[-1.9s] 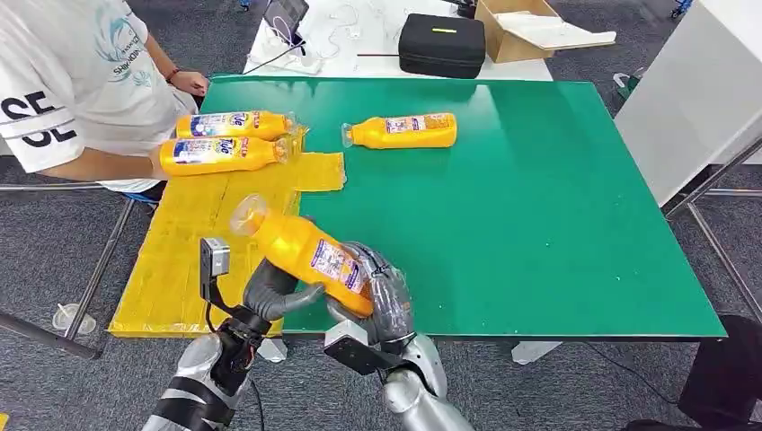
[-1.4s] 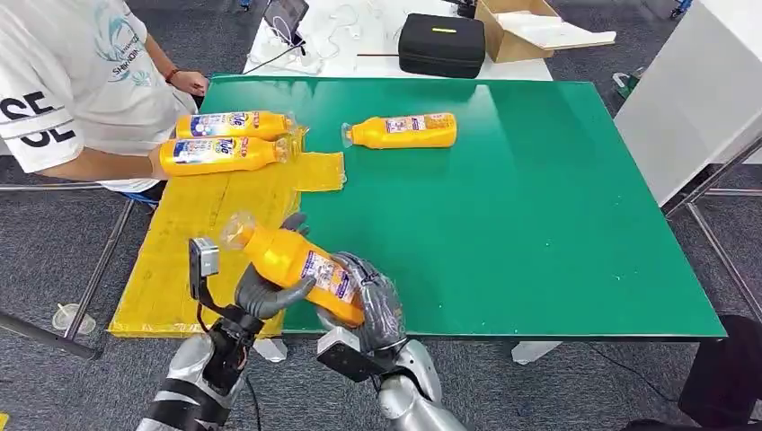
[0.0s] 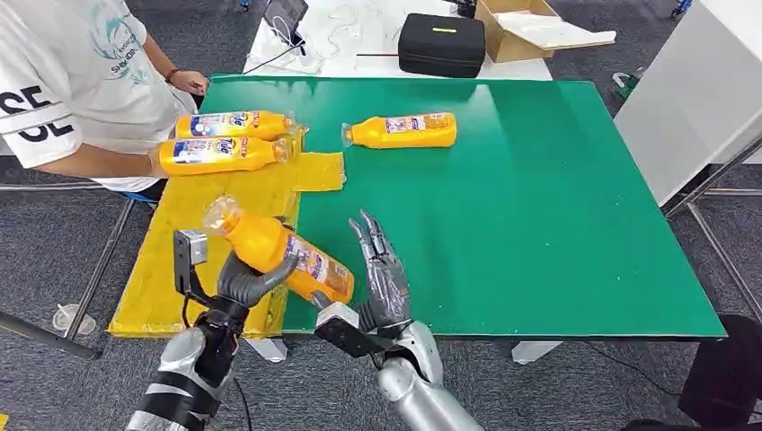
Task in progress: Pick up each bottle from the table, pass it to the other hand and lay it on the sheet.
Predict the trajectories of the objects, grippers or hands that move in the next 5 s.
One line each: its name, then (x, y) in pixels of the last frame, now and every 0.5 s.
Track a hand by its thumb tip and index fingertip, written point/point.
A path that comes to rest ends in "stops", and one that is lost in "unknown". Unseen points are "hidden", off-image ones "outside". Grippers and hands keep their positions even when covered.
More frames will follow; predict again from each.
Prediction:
orange detergent bottle: (286, 254) (256, 226) (225, 198) (195, 170) (219, 212) (217, 228) (211, 236) (212, 248) stops
orange detergent bottle: (402, 131) (402, 131) (402, 131) (402, 131) (421, 226) (427, 265) stops
left robot hand: (295, 258)/(281, 219) (272, 230)/(244, 193) (249, 201)/(207, 167) (226, 173)/(170, 141) (258, 218)/(242, 175) (259, 241)/(264, 200) (252, 250)/(264, 210) (254, 262)/(265, 221) (258, 261)/(264, 217) stops
right robot hand: (317, 295)/(350, 220) (328, 279)/(375, 203) (340, 263)/(400, 185) (351, 246)/(425, 168) (346, 243)/(422, 169) (342, 245)/(417, 171) (337, 249)/(410, 174) (329, 256)/(397, 178) (324, 261)/(388, 182) (321, 264)/(383, 185) (320, 264)/(382, 186)
human hand on the left: (170, 148)/(179, 164) (242, 146)/(257, 151) (315, 144)/(335, 138) (387, 142)/(413, 125) (399, 210)/(421, 218) (404, 244)/(422, 257) (349, 95)/(362, 103) (152, 10)/(165, 9) (151, 28)/(168, 26) (153, 35)/(173, 34) (157, 37)/(175, 35)

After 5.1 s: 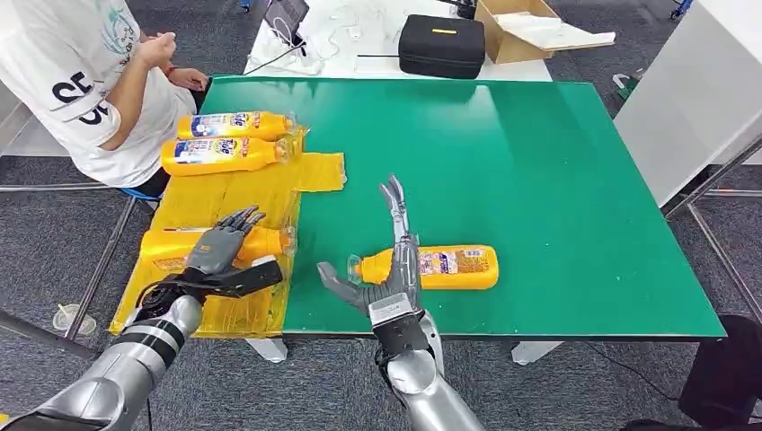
orange detergent bottle: (215, 246) (215, 246) (215, 246) (215, 246) (215, 247) (215, 250) (216, 253) (218, 255) (217, 261) (216, 270) (215, 274)
left robot hand: (262, 261)/(264, 214) (264, 255)/(265, 211) (265, 254)/(267, 212) (265, 255)/(269, 215) (265, 258)/(271, 219) (266, 261)/(275, 222) (271, 263)/(279, 222) (280, 254)/(281, 200) (280, 244)/(275, 186) (275, 237)/(266, 180) (237, 203)/(236, 170)
right robot hand: (320, 264)/(382, 186) (329, 260)/(393, 183) (331, 261)/(394, 186) (333, 262)/(396, 189) (335, 262)/(397, 191) (337, 262)/(399, 192) (339, 264)/(399, 195) (335, 266)/(394, 196) stops
human hand on the left: (157, 37)/(175, 35) (160, 39)/(176, 37) (162, 40)/(177, 39) (162, 41)/(177, 40) (164, 42)/(177, 41) (164, 43)/(177, 42) (164, 43)/(177, 42) (163, 42)/(176, 42) (160, 41)/(174, 41) (160, 41)/(173, 40) (147, 40)/(161, 44)

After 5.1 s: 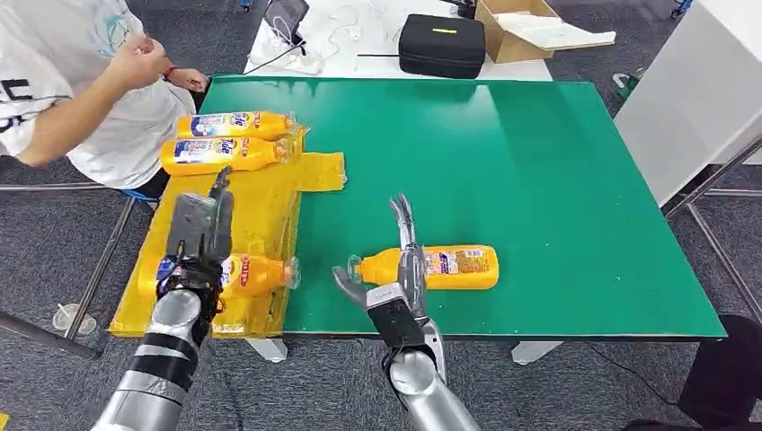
orange detergent bottle: (215, 275) (215, 273) (219, 244) (223, 215) (226, 187) stops
orange detergent bottle: (426, 267) (426, 267) (426, 265) (425, 264) (425, 262) (425, 262) (426, 261) (422, 251) (420, 204) (447, 189) (336, 242)
left robot hand: (227, 195)/(229, 168) (195, 208)/(168, 187) (207, 216)/(168, 191) (219, 224)/(168, 194) (231, 232)/(168, 198) (234, 234)/(173, 201) (238, 236)/(180, 204) (244, 240)/(190, 209) (257, 248)/(215, 214) (293, 254)/(266, 204) (324, 275)/(293, 226)
right robot hand: (335, 269)/(392, 200) (358, 277)/(411, 211) (377, 280)/(413, 214) (395, 282)/(416, 218) (413, 285)/(418, 221) (424, 287)/(420, 224) (433, 287)/(425, 231) (434, 277)/(429, 229) (426, 244)/(443, 193) (440, 233)/(480, 183) (351, 286)/(366, 230)
human hand on the left: (144, 39)/(158, 45) (138, 276)/(138, 304) (142, 208)/(146, 229) (147, 140)/(153, 155) (151, 71)/(161, 81) (138, 50)/(150, 55) (134, 44)/(148, 49) (147, 57)/(162, 64) (178, 115)/(185, 125) (170, 171)/(176, 185) (170, 174)/(176, 188)

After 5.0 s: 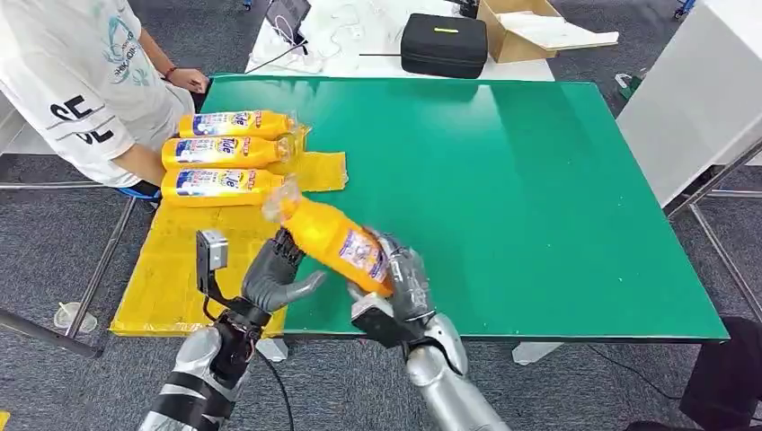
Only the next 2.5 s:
orange detergent bottle: (336, 242) (306, 252) (299, 260) (279, 254) (235, 234) (207, 205)
left robot hand: (324, 275)/(293, 226) (323, 278)/(311, 213) (321, 276)/(310, 221) (304, 257)/(282, 222) (262, 226)/(212, 204) (234, 213)/(211, 168)
right robot hand: (351, 286)/(366, 230) (322, 297)/(333, 240) (313, 303)/(324, 246) (312, 295)/(332, 235) (325, 270)/(361, 204) (356, 255)/(379, 177)

